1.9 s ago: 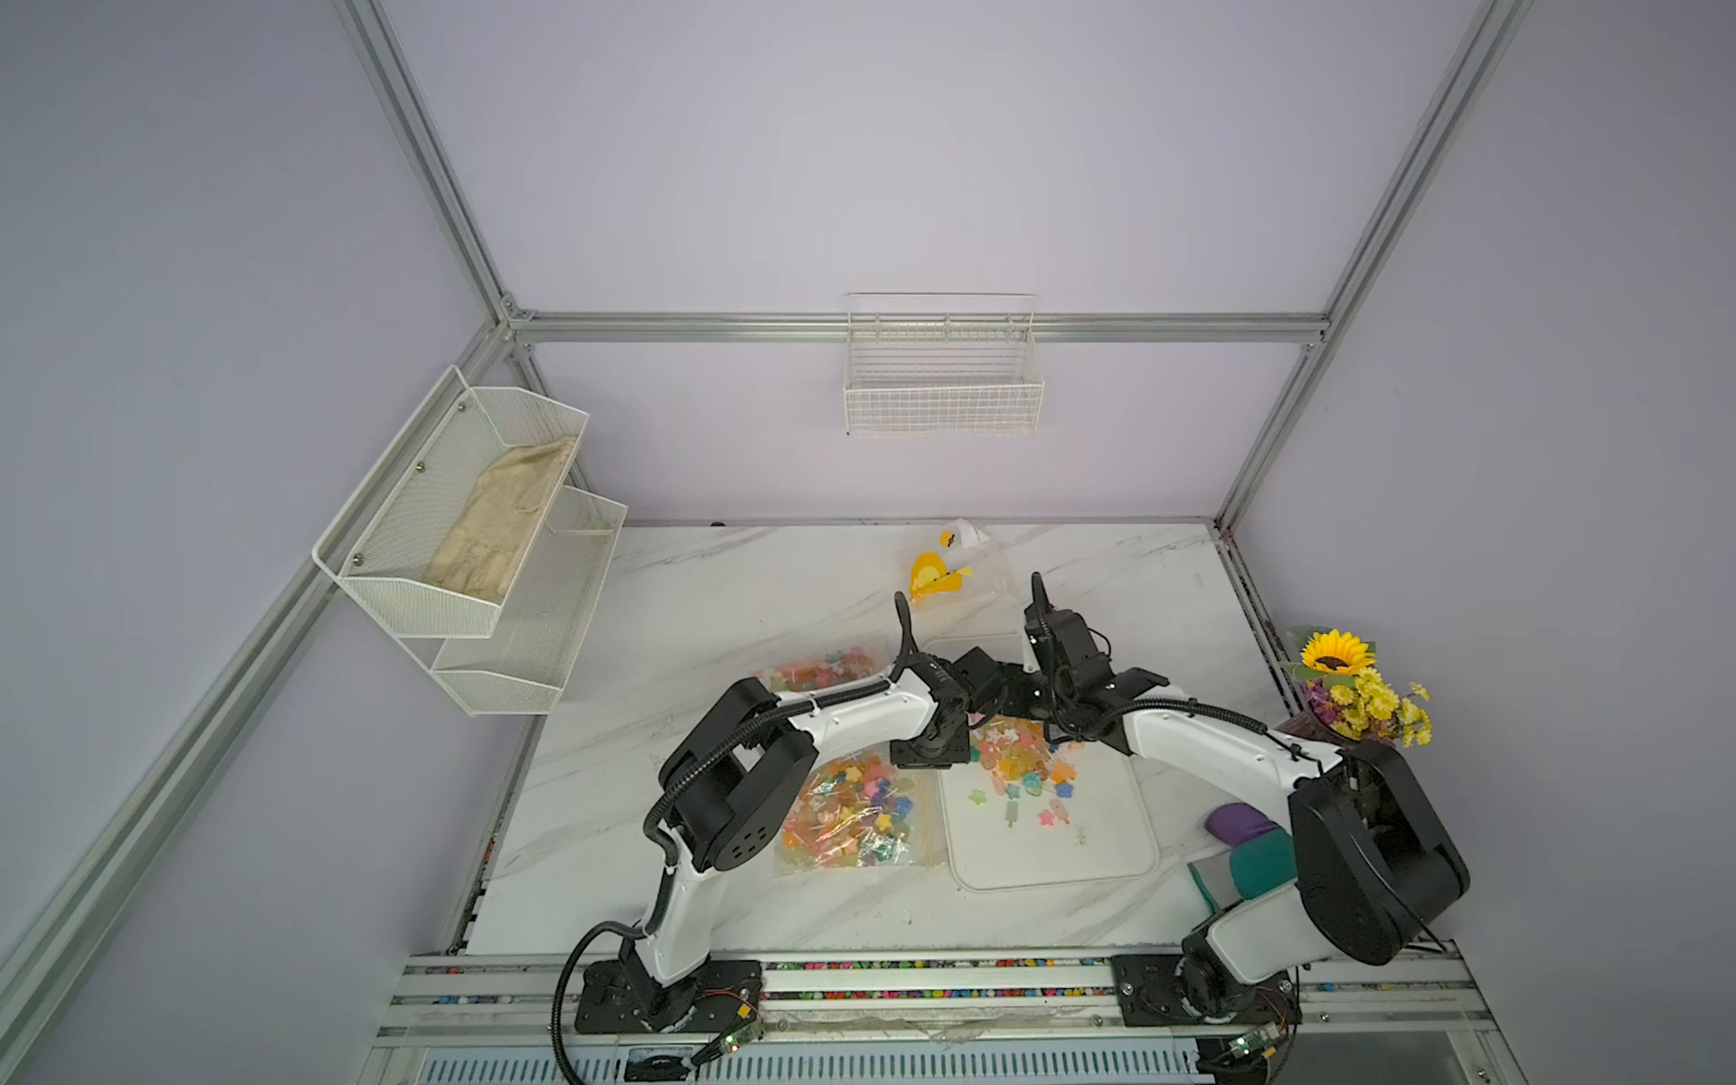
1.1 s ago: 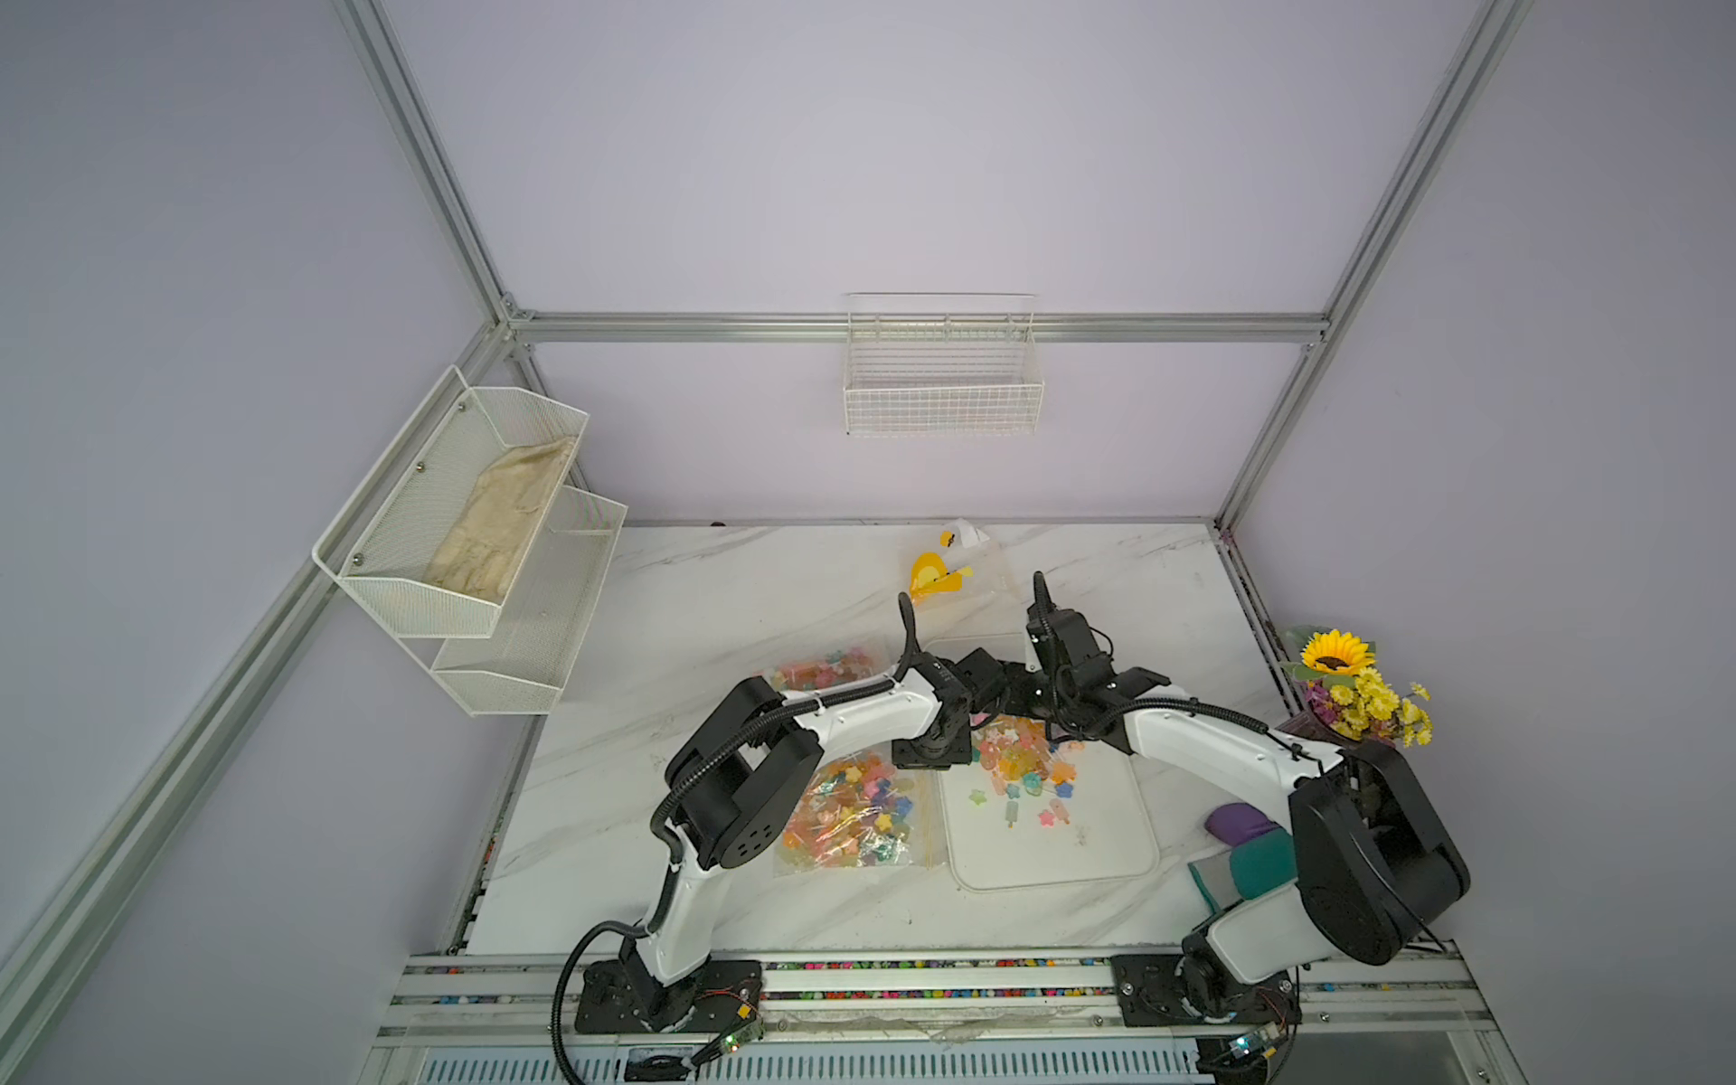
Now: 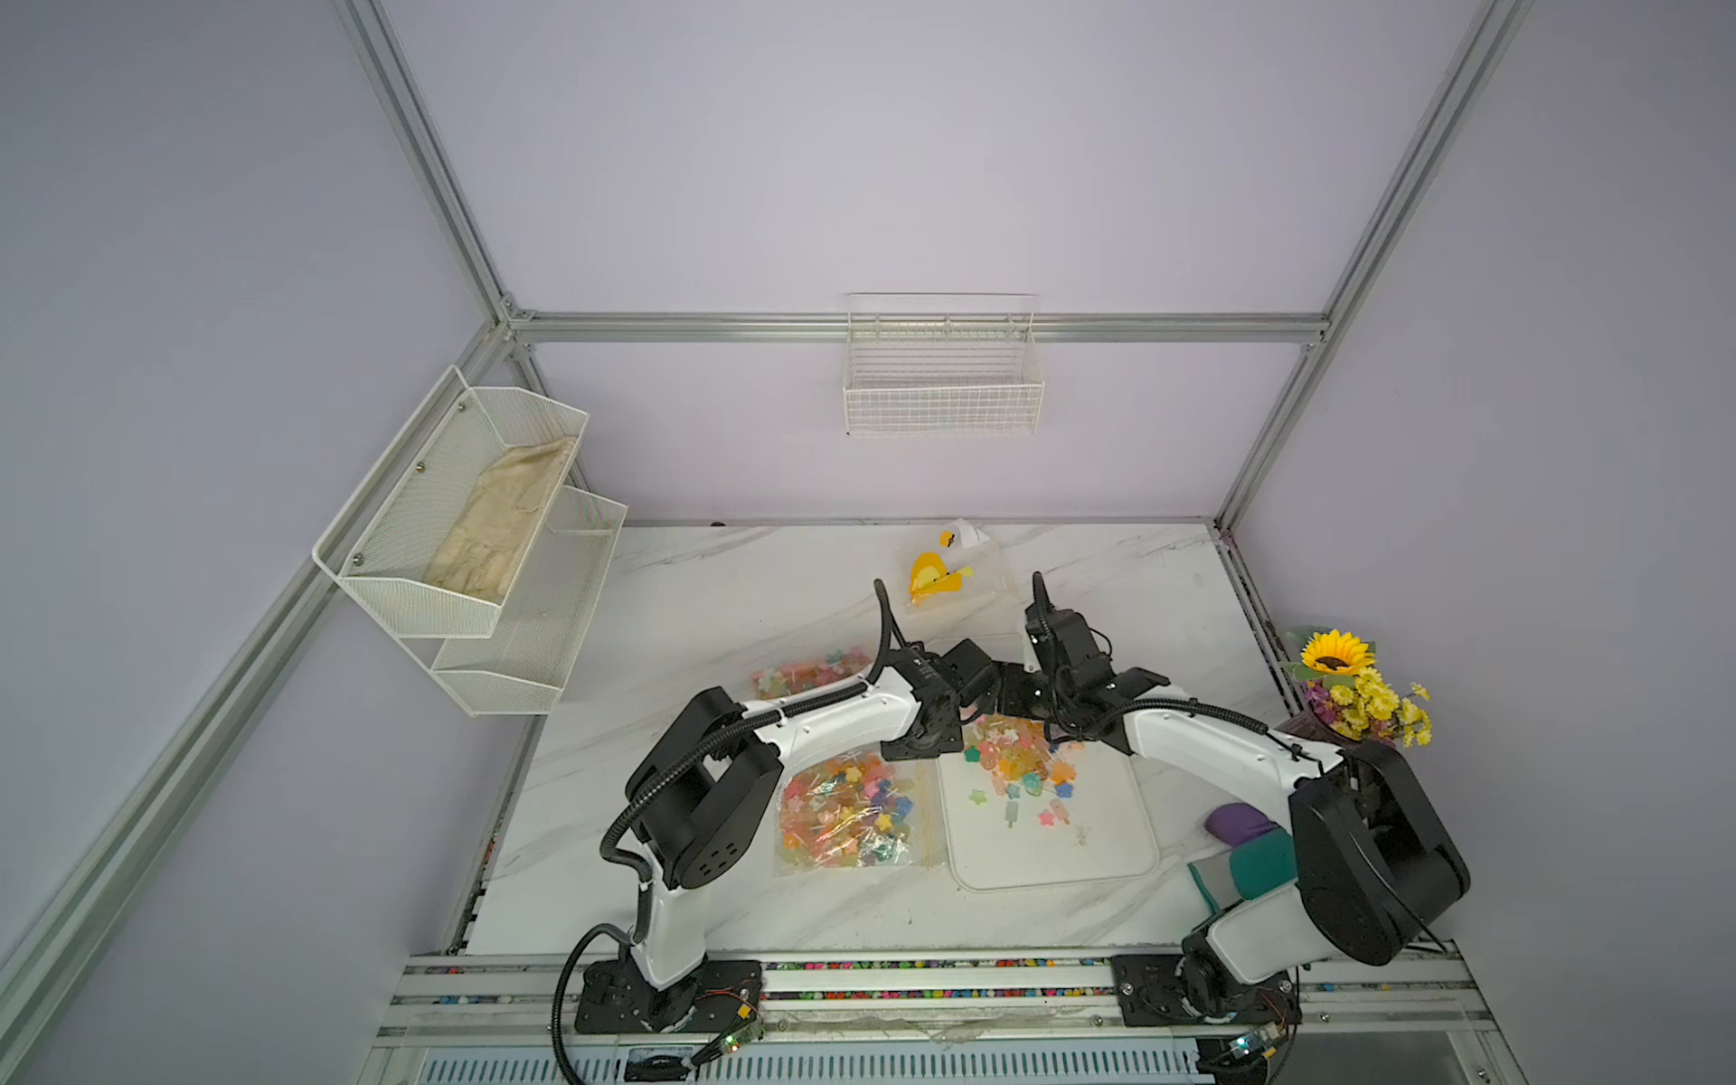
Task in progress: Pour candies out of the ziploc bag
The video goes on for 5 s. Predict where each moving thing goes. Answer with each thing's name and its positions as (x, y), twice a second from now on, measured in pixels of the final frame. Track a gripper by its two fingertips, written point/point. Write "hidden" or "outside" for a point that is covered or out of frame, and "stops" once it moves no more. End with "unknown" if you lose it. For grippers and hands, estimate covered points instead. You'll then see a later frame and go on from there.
robot's left gripper: (919, 743)/(921, 743) (854, 753)/(909, 744) (885, 835)/(935, 867) (887, 845)/(919, 884) (897, 839)/(904, 846) (873, 810)/(874, 810) (861, 795)/(862, 796) (851, 793)/(877, 797) (801, 786)/(858, 779) stops
robot's right gripper: (972, 685)/(1025, 691) (967, 683)/(1024, 687) (964, 685)/(1021, 689) (962, 684)/(1019, 688) (963, 686)/(1019, 689) (952, 686)/(1006, 691) (888, 744)/(927, 750) (882, 751)/(894, 754) (889, 752)/(891, 752) (869, 775)/(871, 774) (884, 755)/(908, 754)

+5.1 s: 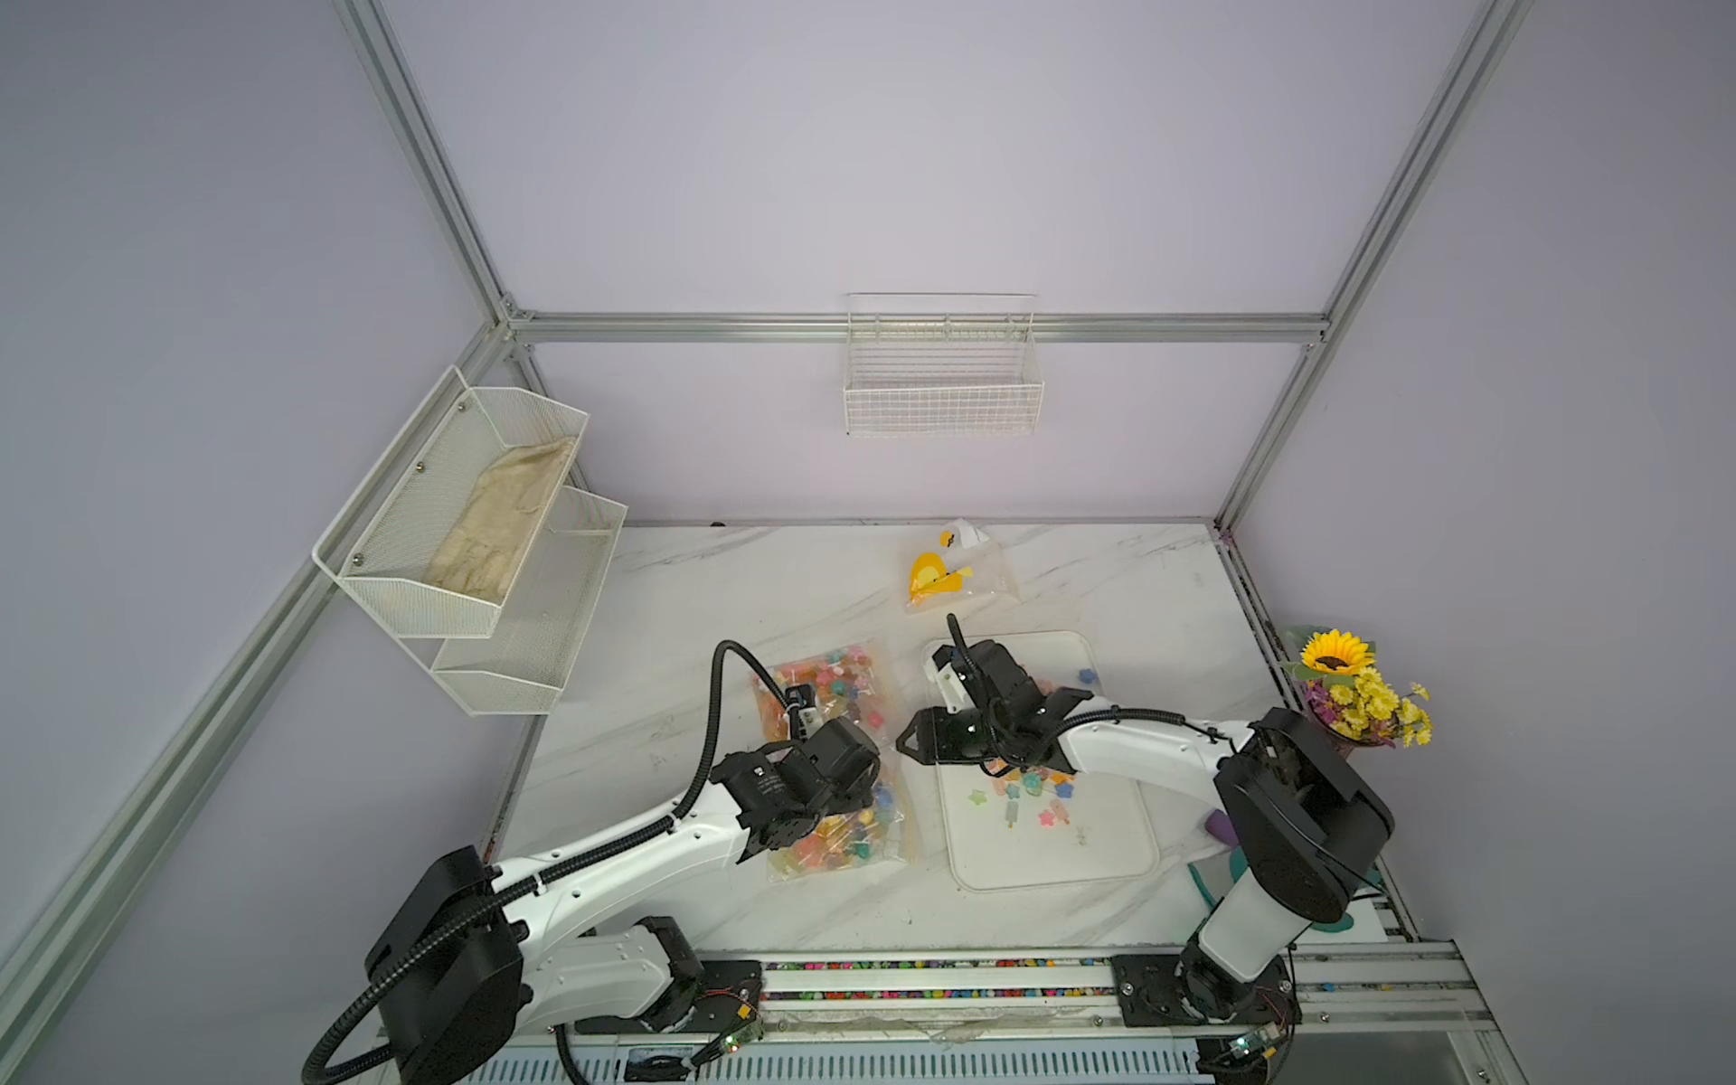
robot's left gripper: (803, 779)/(858, 769) (854, 743)/(910, 737) (889, 740)/(928, 740) (896, 751)/(925, 752) (897, 756)/(923, 757) (900, 754)/(925, 755) (902, 756)/(927, 757) (904, 758)/(928, 759) (908, 762)/(928, 762) stops
robot's right gripper: (897, 744)/(924, 745) (951, 706)/(981, 714) (966, 704)/(997, 714) stops

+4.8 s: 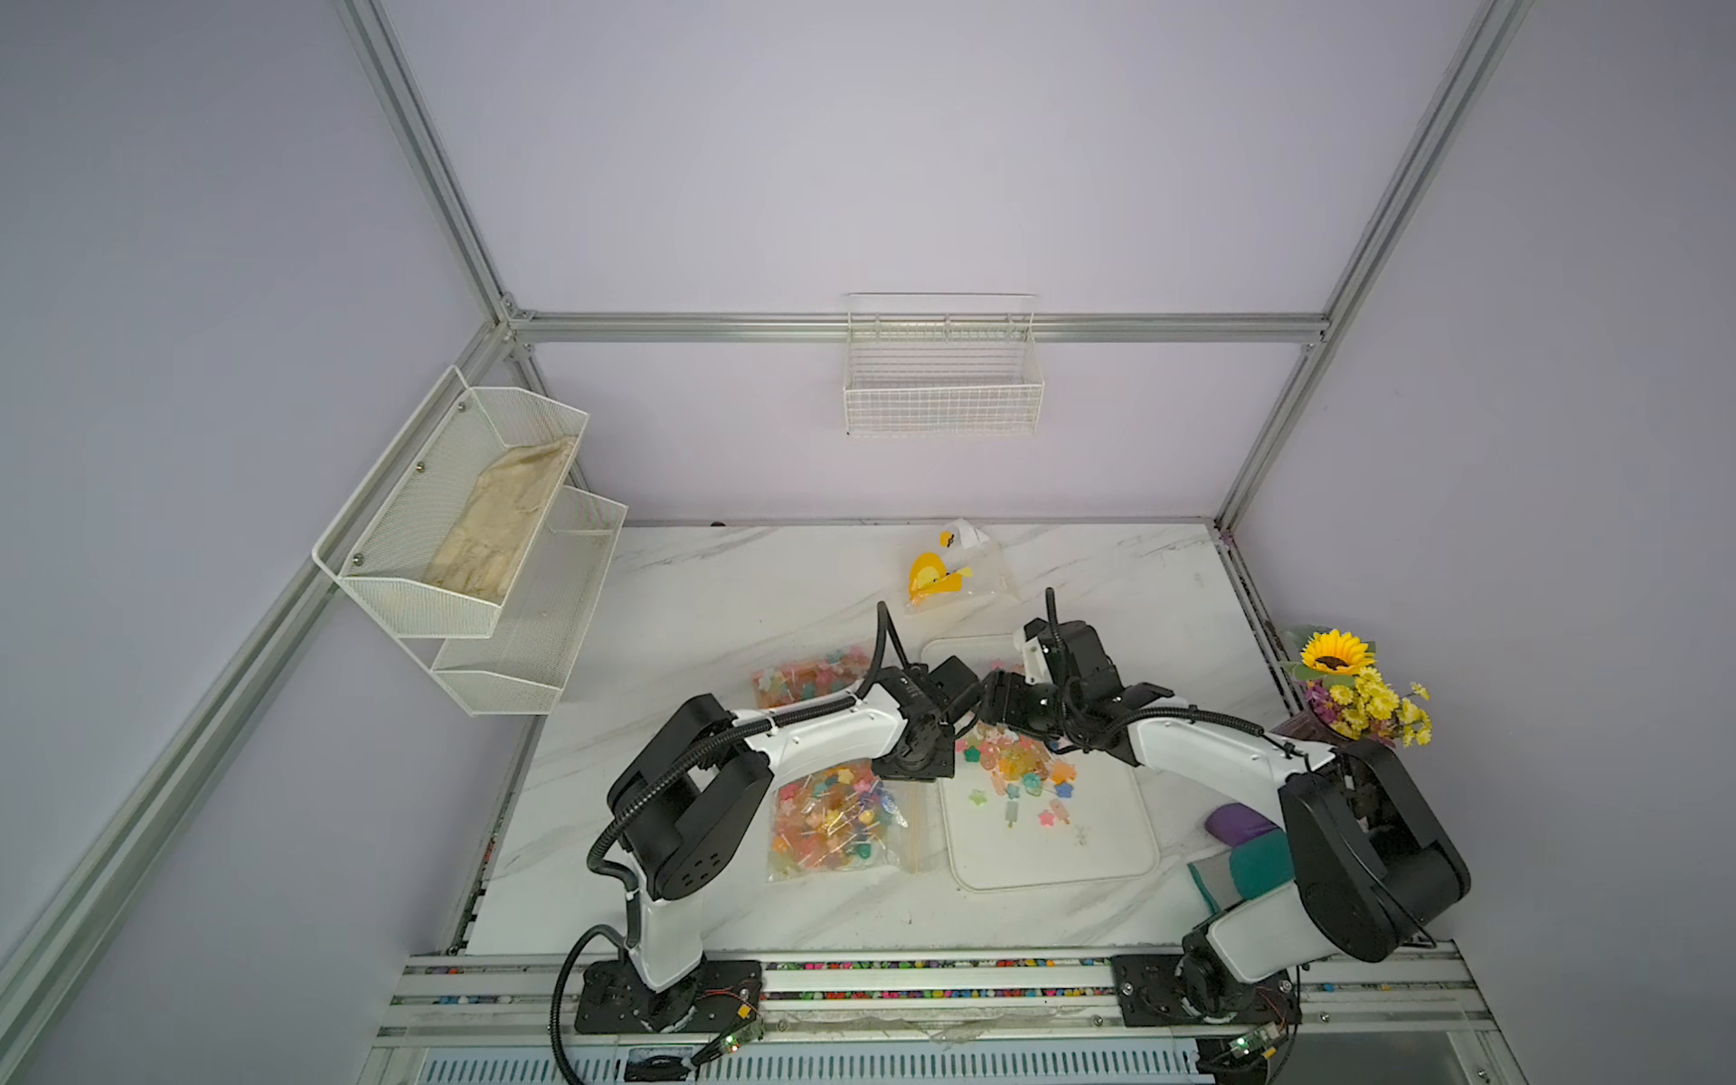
robot's left gripper: (916, 768)/(924, 769) (916, 768)/(917, 768) (908, 757)/(909, 757) (907, 754)/(908, 754) (907, 753)/(909, 753) (907, 753)/(908, 753) (899, 752)/(900, 752) (882, 761)/(884, 760) (875, 753)/(910, 744) stops
robot's right gripper: (965, 700)/(999, 711) (966, 699)/(1000, 710) (955, 718)/(975, 725) (915, 760)/(933, 764) (912, 767)/(923, 769) (909, 767)/(914, 768) stops

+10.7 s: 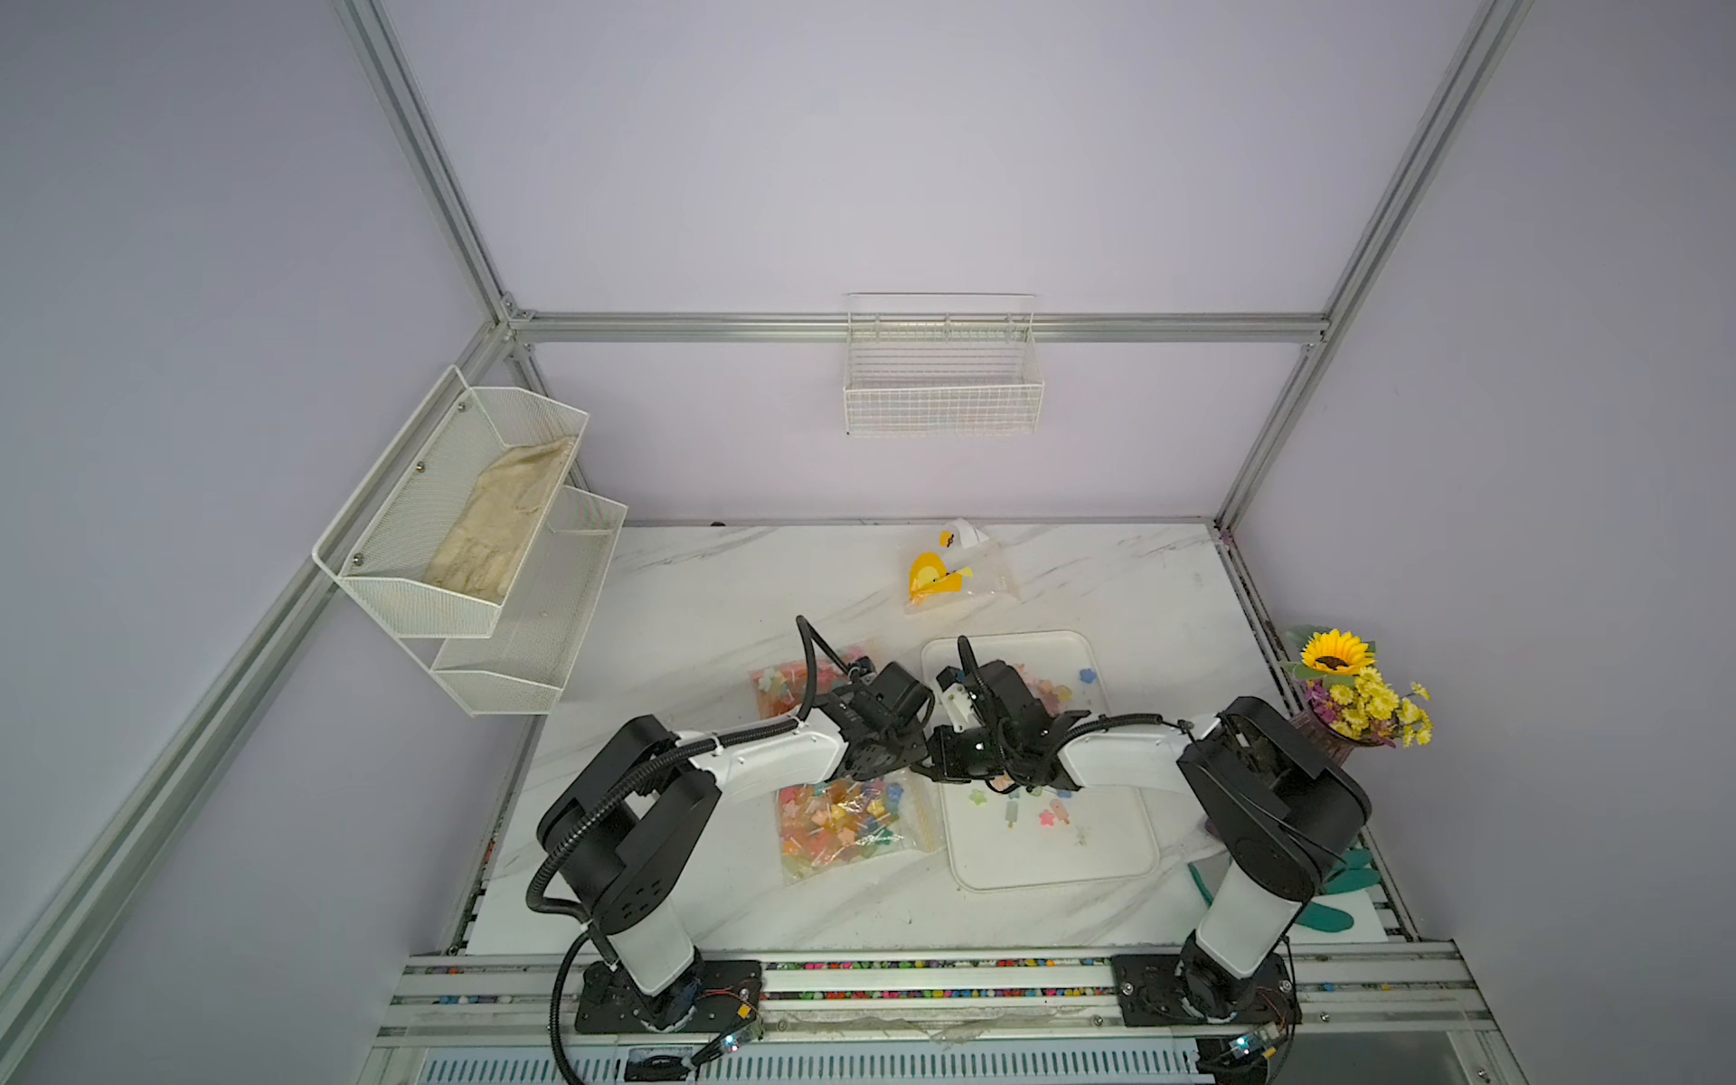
robot's left gripper: (903, 748)/(904, 747) (898, 749)/(899, 748) (873, 754)/(874, 754) (865, 760)/(898, 746) (885, 757)/(911, 746) (896, 757)/(907, 752) (893, 761)/(905, 756) (895, 757)/(904, 754) (901, 754)/(902, 753) (894, 750)/(895, 750) (887, 759)/(888, 759)

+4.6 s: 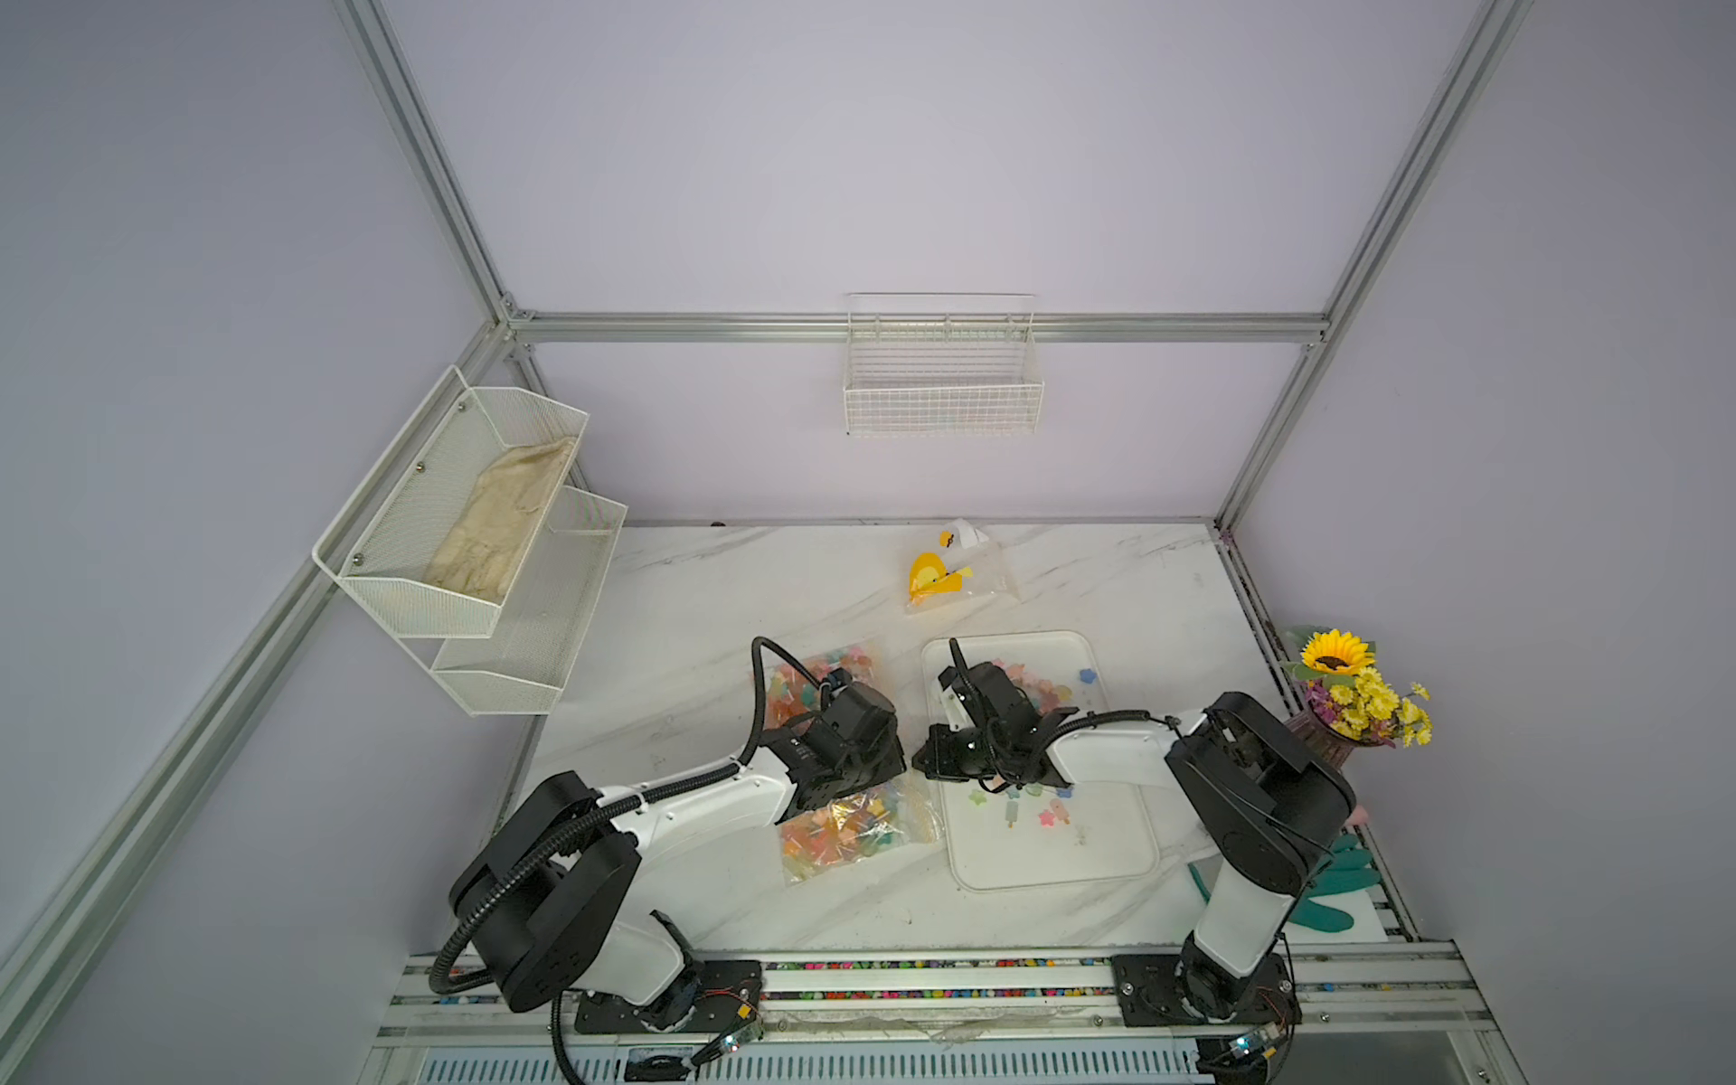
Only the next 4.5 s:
robot's left gripper: (890, 756)/(891, 755) (884, 763)/(885, 763) (872, 768)/(874, 767) (865, 759)/(866, 759) (851, 768)/(877, 759) (867, 774)/(905, 760) (874, 801)/(904, 788) (868, 795)/(905, 779) (872, 785)/(901, 773) (884, 784)/(885, 784)

